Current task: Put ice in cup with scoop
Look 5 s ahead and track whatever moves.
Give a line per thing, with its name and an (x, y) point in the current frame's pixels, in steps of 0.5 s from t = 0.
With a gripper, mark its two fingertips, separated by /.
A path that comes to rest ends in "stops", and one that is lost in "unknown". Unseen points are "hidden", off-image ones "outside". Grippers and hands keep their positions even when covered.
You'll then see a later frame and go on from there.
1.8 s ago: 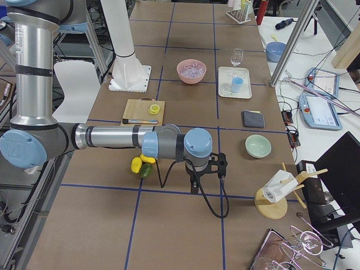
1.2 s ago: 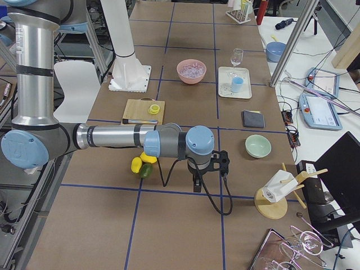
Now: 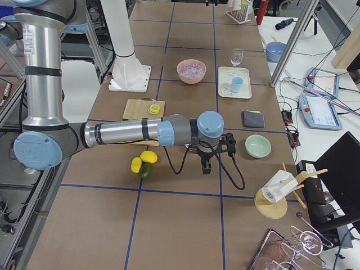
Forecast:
metal scoop: (195, 144) (195, 144) (195, 144) (195, 144) (195, 144) (195, 144) (197, 141) (203, 134) (209, 125) (213, 109) (215, 98)
robot's left gripper: (216, 6)/(207, 7) (214, 16)/(204, 16) (216, 21)/(206, 23) (215, 24)/(204, 25) (214, 25)/(204, 26) (214, 26)/(204, 26) (214, 26)/(204, 27) (216, 26)/(206, 28) stops
robot's right gripper: (203, 151)/(205, 170) (202, 144)/(203, 162) (195, 130)/(192, 146) (182, 130)/(179, 144) (177, 133)/(175, 146) (175, 135)/(173, 148) (174, 140)/(173, 145) (178, 138)/(177, 141) (188, 126)/(188, 129) (195, 117)/(196, 120) (198, 111)/(200, 114)

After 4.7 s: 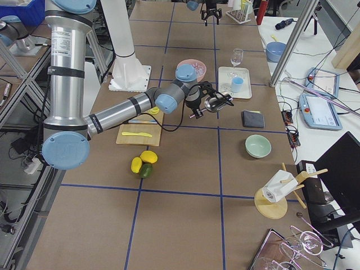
metal scoop: (215, 104) (215, 94) (214, 84) (212, 76) (205, 74) (197, 72) (194, 72) (191, 71) (192, 70) (193, 69) (196, 68)
robot's left gripper: (217, 25)/(207, 27) (217, 26)/(206, 27) (215, 30)/(204, 31) (210, 39)/(199, 39) (206, 50)/(195, 50) (201, 56)/(189, 57) (197, 62)/(185, 62) (197, 65)/(185, 64) stops
robot's right gripper: (196, 114)/(198, 117) (199, 111)/(201, 114) (204, 102)/(207, 103) (202, 91)/(205, 92) (194, 87)/(197, 88) (192, 86)/(196, 87) (190, 84)/(193, 85) (189, 84)/(192, 84) (190, 78)/(194, 79) (191, 77)/(195, 77) (195, 73)/(198, 73)

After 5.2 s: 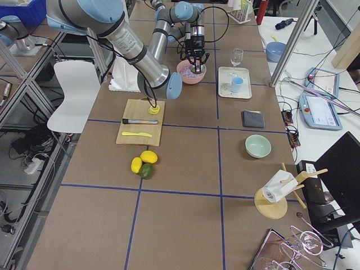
robot's right gripper: (196, 73)/(199, 73) (197, 73)/(200, 73) (198, 72)/(201, 72) (194, 71)/(197, 71) (192, 72)/(196, 72) (193, 74)/(196, 74) (194, 75)/(197, 75) (195, 78)/(198, 77) (195, 82)/(198, 81) (195, 86)/(198, 86) (195, 88)/(198, 88)

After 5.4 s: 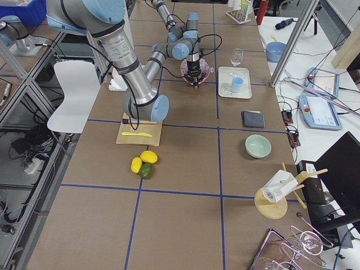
metal scoop: (195, 71) (195, 69) (195, 68) (197, 65) (202, 61) (209, 58) (216, 57) (220, 61) (223, 65) (226, 69) (227, 74)
ice cube: (212, 70) (213, 74) (213, 79) (213, 81) (213, 81) (213, 81) (213, 81) (213, 81) (213, 81) (213, 81) hidden
robot's left gripper: (198, 64)/(188, 65) (199, 64)/(188, 65) (199, 64)/(188, 64) (201, 63)/(189, 63) (204, 56)/(192, 57) (208, 50)/(197, 52) (217, 38)/(207, 42) (221, 31)/(213, 35) (222, 27)/(215, 32) (224, 25)/(219, 30) (224, 22)/(220, 28)
robot's right gripper: (194, 88)/(198, 88) (194, 88)/(197, 88) (194, 85)/(197, 85) (195, 82)/(198, 82) (199, 80)/(202, 80) (201, 78)/(205, 78) (206, 73)/(209, 74) (207, 73)/(210, 74) (208, 76)/(211, 78) (210, 83)/(212, 84) (210, 86)/(213, 87)

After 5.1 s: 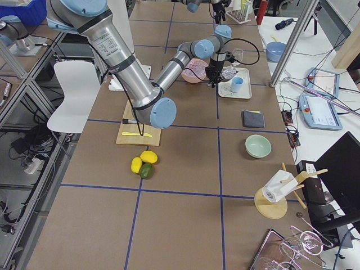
metal scoop: (227, 75) (228, 77) (228, 79) (229, 80) (230, 80) (231, 80) (232, 79) (232, 79) (232, 80) (231, 83) (230, 86)
robot's right gripper: (210, 86)/(213, 87) (210, 87)/(212, 89) (213, 89)/(215, 90) (215, 89)/(217, 90) (217, 88)/(220, 89) (219, 85)/(222, 86) (221, 84)/(224, 85) (222, 84)/(226, 84) (223, 83)/(227, 83) (223, 83)/(227, 84) (218, 93)/(222, 94)

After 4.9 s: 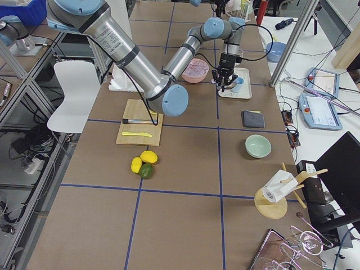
metal scoop: (229, 85) (232, 94) (231, 106) (226, 123) (211, 129) (196, 136) (193, 140) (193, 141) (193, 142) hidden hidden
robot's left gripper: (224, 15)/(220, 21) (224, 13)/(221, 19) (224, 11)/(221, 17) (225, 10)/(221, 16) (225, 10)/(221, 16) (224, 10)/(221, 16) (224, 10)/(221, 16) (224, 10)/(221, 16) (223, 10)/(220, 16) (222, 3)/(219, 10) outside/(211, 3)
robot's right gripper: (218, 92)/(222, 93) (216, 100)/(219, 102) (214, 110)/(217, 112) (201, 124)/(202, 127) (185, 133)/(185, 136) (174, 135)/(174, 137) (172, 138)/(171, 141) (172, 135)/(170, 143) (181, 127)/(178, 139) (195, 132)/(196, 147) (197, 148)/(199, 165)

